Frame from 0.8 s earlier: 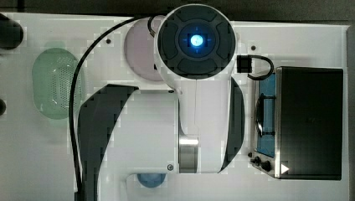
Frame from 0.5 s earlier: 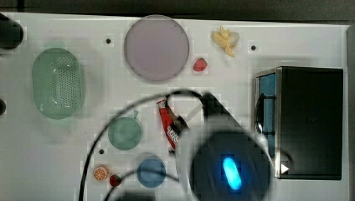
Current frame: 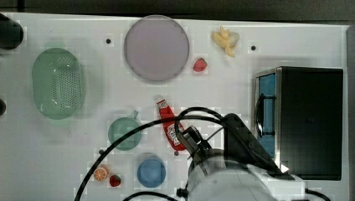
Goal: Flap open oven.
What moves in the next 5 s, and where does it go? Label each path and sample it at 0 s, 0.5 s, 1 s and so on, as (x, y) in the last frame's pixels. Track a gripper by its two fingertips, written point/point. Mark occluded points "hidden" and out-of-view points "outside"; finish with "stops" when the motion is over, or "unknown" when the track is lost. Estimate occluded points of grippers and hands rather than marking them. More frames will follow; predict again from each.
blue oven door with black handle: (266, 115) (266, 115) (266, 115) (266, 115) (266, 115) (266, 115) (266, 115) (265, 115) (256, 115) (247, 114) (239, 114)
gripper: (215, 163)/(196, 138) (211, 149)/(203, 138) (231, 140)/(222, 131) (264, 122)/(254, 119) (281, 124)/(271, 122) (282, 120)/(273, 119) (275, 115)/(265, 115) (267, 113)/(258, 114) (249, 111)/(240, 112) (230, 115)/(223, 116) (218, 118)/(211, 119)

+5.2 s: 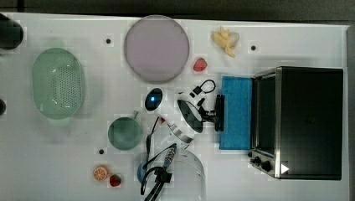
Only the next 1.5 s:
gripper: (215, 119)/(209, 119) (211, 116)/(204, 116) (194, 99)/(186, 95) (202, 88)/(195, 81)

